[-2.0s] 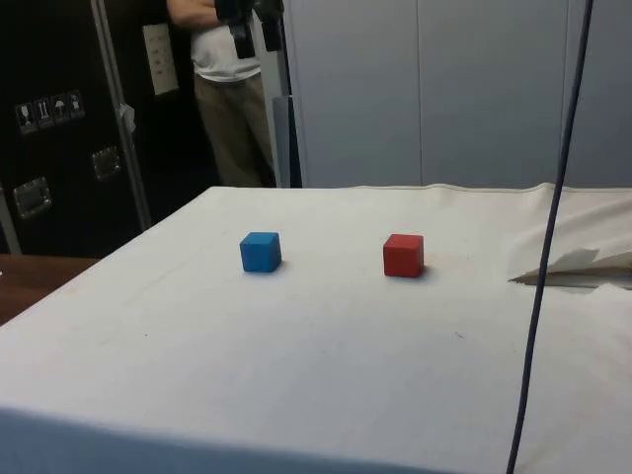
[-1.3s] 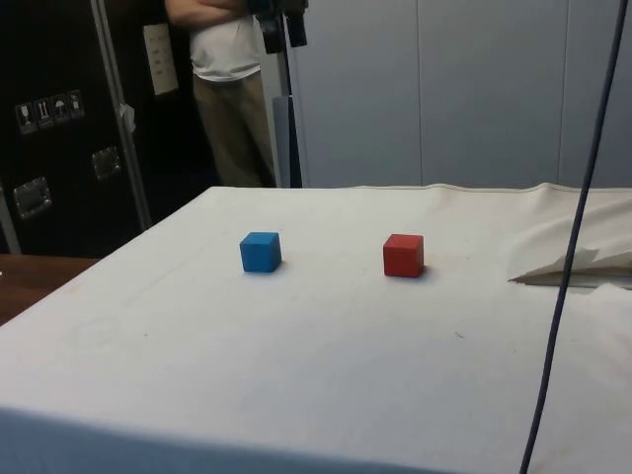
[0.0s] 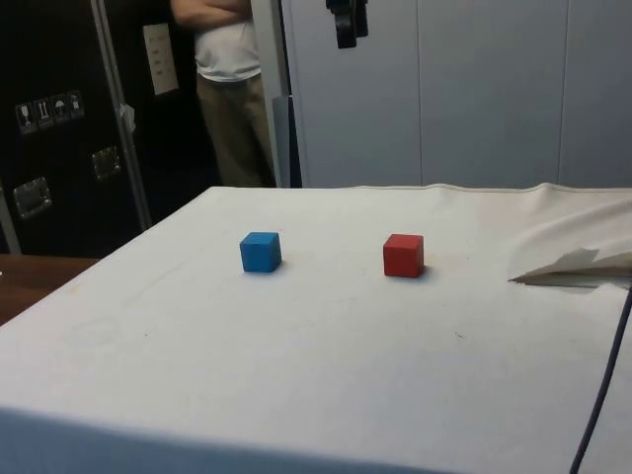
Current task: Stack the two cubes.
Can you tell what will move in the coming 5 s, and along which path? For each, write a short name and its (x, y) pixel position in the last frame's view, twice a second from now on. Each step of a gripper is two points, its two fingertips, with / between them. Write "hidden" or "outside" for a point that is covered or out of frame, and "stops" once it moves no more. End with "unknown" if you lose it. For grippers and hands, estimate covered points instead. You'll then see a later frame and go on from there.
black robot gripper: (347, 46)/(361, 36) (363, 67)/(377, 55) (377, 87)/(391, 74) (387, 105)/(401, 91) (390, 132)/(406, 118) (390, 160)/(407, 144) (387, 193)/(406, 175) (391, 216)/(409, 196) (393, 232)/(410, 211) (397, 241)/(413, 219) (398, 250)/(414, 227)

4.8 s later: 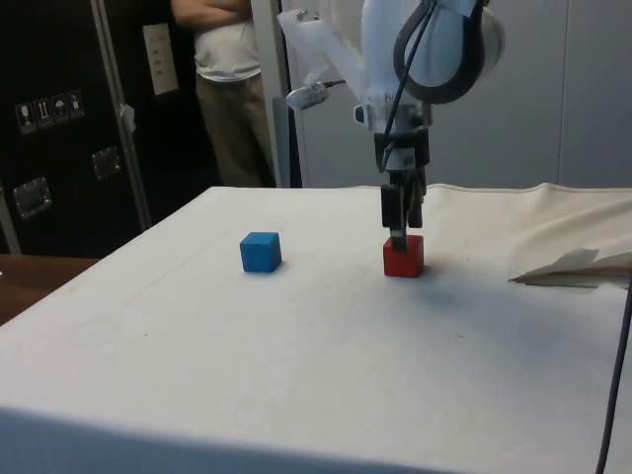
red cube: (404, 256) (404, 256) (404, 256) (404, 256) (404, 256) (398, 253) (379, 233) (361, 215) (343, 200) (319, 185) (306, 182)
black robot gripper: (399, 250)/(415, 227) (397, 250)/(413, 227) (393, 261)/(409, 237) (394, 266)/(410, 241) (397, 267)/(408, 248) (392, 264)/(403, 247) (372, 244)/(384, 229) (354, 227)/(367, 212) (336, 212)/(349, 197) (311, 196)/(326, 182) (297, 193)/(313, 180)

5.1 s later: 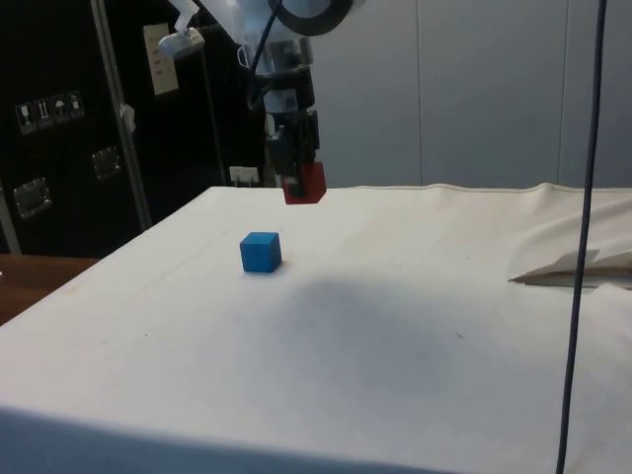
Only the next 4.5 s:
red cube: (304, 183) (279, 183) (254, 189) (254, 198) (255, 209) (253, 225) stops
black robot gripper: (295, 194)/(311, 180) (271, 193)/(286, 179) (246, 199)/(262, 186) (245, 209)/(262, 195) (246, 221)/(263, 205) (242, 235)/(260, 219) (234, 235)/(266, 210) (231, 211)/(261, 191) (235, 187)/(266, 171) (246, 163)/(278, 150)

